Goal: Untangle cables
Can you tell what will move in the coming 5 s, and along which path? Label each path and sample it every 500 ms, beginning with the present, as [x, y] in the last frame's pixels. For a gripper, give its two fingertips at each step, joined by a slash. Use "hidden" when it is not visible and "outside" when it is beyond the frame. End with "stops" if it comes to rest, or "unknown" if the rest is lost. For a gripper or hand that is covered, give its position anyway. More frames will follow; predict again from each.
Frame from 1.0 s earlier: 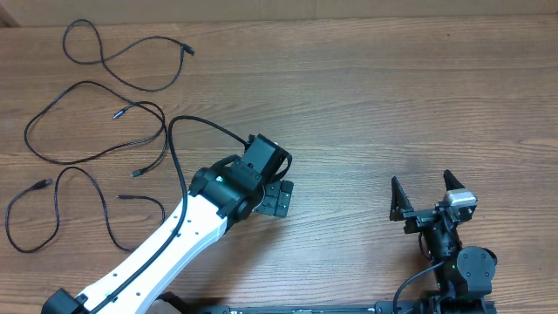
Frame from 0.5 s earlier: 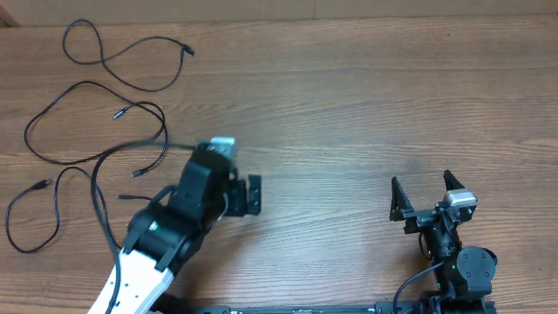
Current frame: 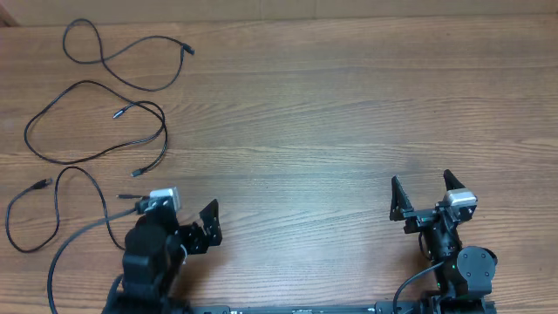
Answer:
robot's left gripper: [172, 207]/[214, 202] [171, 187]/[215, 191] [153, 177]/[200, 179] [143, 186]/[190, 182] stops

